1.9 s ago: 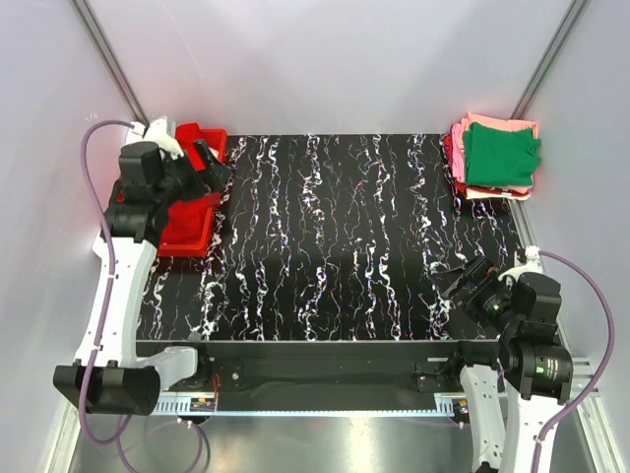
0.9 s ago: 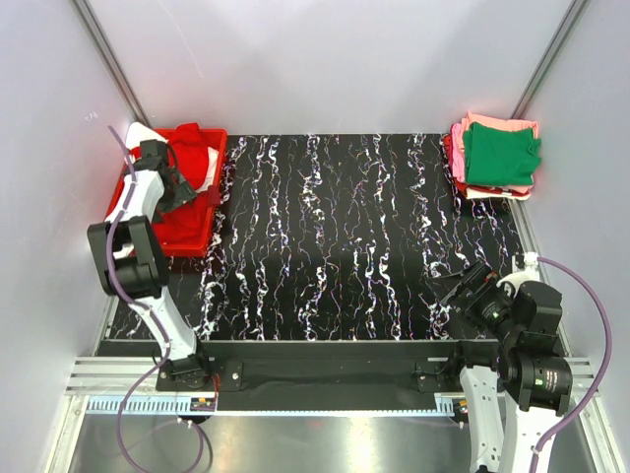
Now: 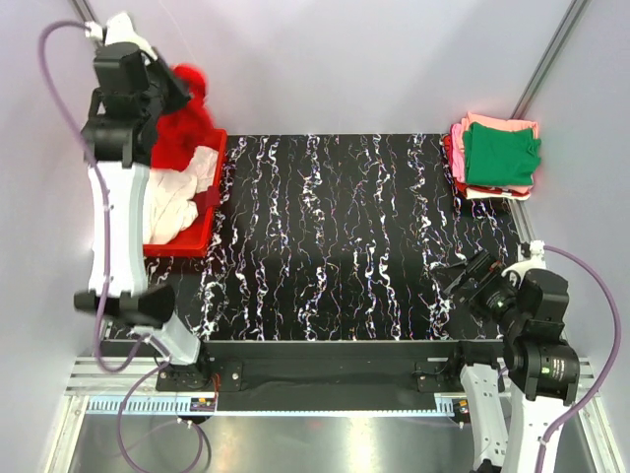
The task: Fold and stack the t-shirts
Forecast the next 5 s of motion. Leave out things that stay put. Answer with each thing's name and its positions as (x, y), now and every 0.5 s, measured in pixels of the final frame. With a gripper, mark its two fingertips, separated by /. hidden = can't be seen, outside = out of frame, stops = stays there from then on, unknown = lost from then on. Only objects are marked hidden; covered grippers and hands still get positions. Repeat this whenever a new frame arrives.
red t-shirt: (178, 123) (308, 245) (313, 249) (313, 249) (311, 247) (343, 247) (358, 256) (359, 259) (359, 259) (359, 257) (358, 253)
left gripper: (187, 95)/(190, 98) (267, 190)/(250, 193) (266, 246)/(245, 250) (255, 252)/(240, 261) (253, 263)/(237, 267) (260, 244)/(244, 250) (306, 232)/(289, 235) (337, 238)/(319, 239) (350, 245)/(338, 245) (342, 224)/(339, 227) (287, 179)/(284, 183)
right gripper: (430, 271)/(445, 293) (429, 265)/(446, 287) (402, 264)/(426, 286) (359, 290)/(379, 301) (361, 280)/(369, 285) (437, 246)/(439, 252) (451, 258)/(454, 263) (449, 265)/(452, 270) (451, 265)/(453, 270) (459, 261)/(462, 266) (492, 252)/(495, 258)

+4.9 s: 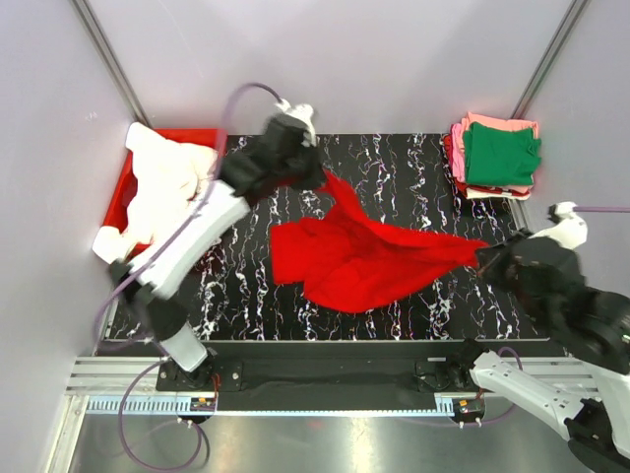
red t-shirt: (357, 253) (362, 251) (314, 243) (322, 253) (347, 268) (351, 269) (343, 252) (335, 234) stops
left gripper: (324, 180)/(321, 184) (178, 177)/(175, 181) (208, 88)/(204, 95) (242, 111)/(232, 117) (274, 167)/(254, 171) (305, 192)/(285, 194) (299, 180)/(278, 184) (286, 159)/(265, 165) (281, 203)/(258, 208) (276, 281)/(254, 288) (279, 327)/(261, 335)
right gripper: (476, 252)/(479, 258) (539, 251)/(542, 256) (466, 160)/(468, 165) (424, 165)/(433, 169) (393, 199)/(412, 202) (382, 214)/(405, 218) (374, 198)/(399, 204) (367, 180)/(394, 190) (392, 198)/(416, 209) (419, 232)/(440, 248) (437, 255)/(456, 274)

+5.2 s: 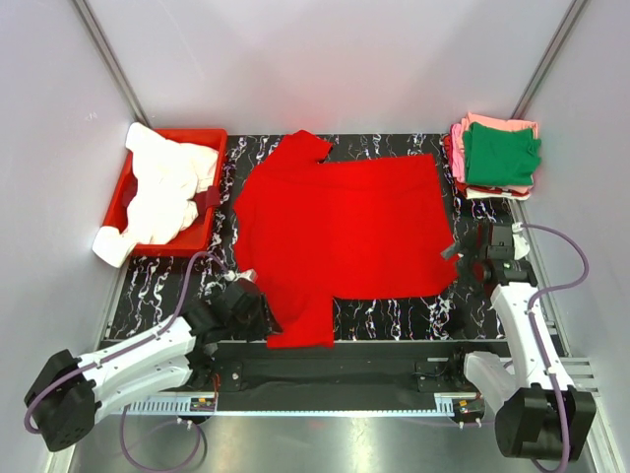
left gripper: (282, 331)/(266, 337) (276, 330)/(269, 335) (276, 327)/(270, 331) (276, 326)/(270, 330) (276, 326)/(270, 330) (276, 326)/(270, 330) (276, 326)/(270, 330) (276, 326)/(270, 330) (275, 326)/(269, 330) (274, 326)/(268, 330) (270, 324)/(264, 328)
right gripper: (444, 256)/(462, 276) (447, 269)/(457, 281) (451, 241)/(461, 260) (444, 259)/(459, 278) (442, 253)/(451, 266) (431, 227)/(443, 241) (425, 225)/(443, 243) (432, 238)/(445, 252) (437, 247)/(443, 255) (445, 262)/(450, 268) (451, 280)/(456, 285)

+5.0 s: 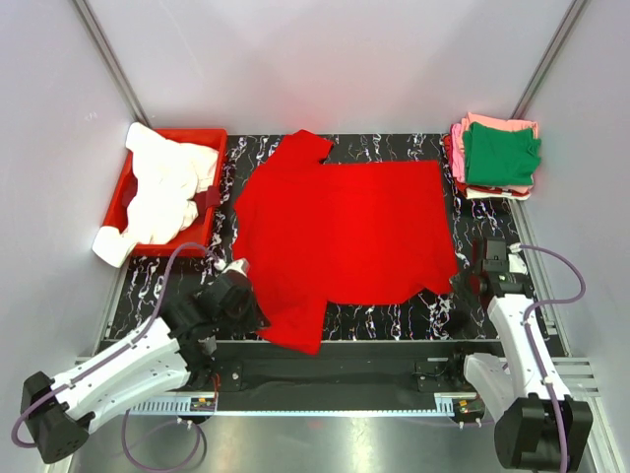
red t-shirt: (336, 236) (341, 221) (339, 210) (339, 205) stops
left gripper: (270, 324)/(264, 328) (258, 271)/(253, 275) (259, 220)/(254, 223) (269, 194)/(265, 196) (270, 181)/(252, 188) (260, 198)/(239, 210) (265, 237)/(245, 249) (260, 245)/(244, 257) (260, 247)/(243, 261) stops
right gripper: (451, 280)/(456, 286) (460, 257)/(464, 262) (451, 219)/(455, 224) (448, 209)/(452, 215) (441, 189)/(450, 213) (401, 196)/(421, 214) (383, 207)/(401, 221) (304, 211)/(325, 217) (267, 227)/(287, 229) (275, 228)/(282, 229) (278, 219)/(284, 219)

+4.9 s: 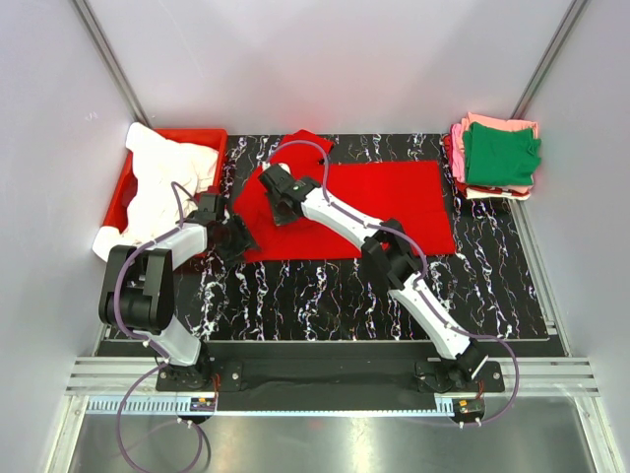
red t-shirt: (339, 205) (339, 205) (338, 206) (336, 208) (335, 208) (327, 227) (332, 243) (334, 249) stops
left gripper: (259, 249)/(243, 262) (258, 249)/(242, 262) (256, 250)/(240, 264) (254, 239)/(235, 252) (265, 237)/(246, 249) (264, 260)/(244, 270) (270, 240)/(248, 249) (284, 216)/(263, 222) (290, 180)/(270, 186) (271, 153)/(255, 164) (277, 155)/(265, 167)
right gripper: (276, 223)/(282, 223) (295, 193)/(301, 193) (305, 173)/(324, 177) (366, 206)/(387, 216) (379, 235)/(400, 246) (382, 252)/(404, 266) (382, 243)/(405, 257) (382, 245)/(406, 257) (383, 252)/(408, 264) stops

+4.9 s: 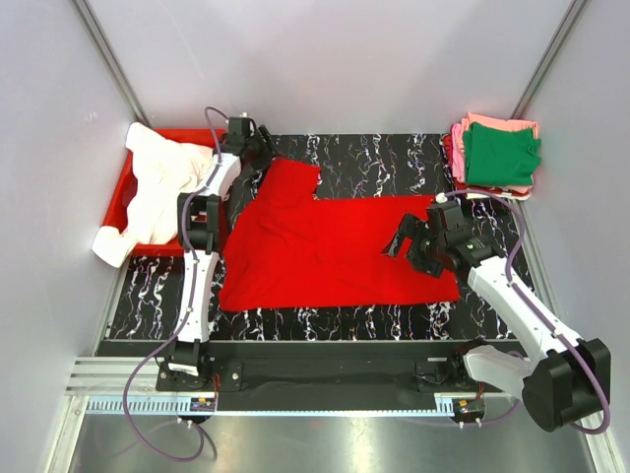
left gripper: (277, 154)/(263, 168) (282, 163)/(277, 166) (279, 159)/(275, 162) (275, 157)/(271, 160) (276, 164)/(272, 167) (276, 167)/(272, 170) (273, 165)/(269, 168) (270, 164)/(266, 167) (271, 176)/(260, 181) (278, 192)/(261, 197) (286, 206)/(270, 208)
right gripper: (385, 253)/(411, 266) (386, 261)/(411, 273) (388, 243)/(412, 256) (410, 180)/(434, 193) (425, 184)/(439, 195) (432, 189)/(441, 197) (434, 194)/(441, 200) (436, 199)/(441, 203) (438, 207)/(443, 211) (439, 213)/(444, 217) (438, 213)/(443, 217)

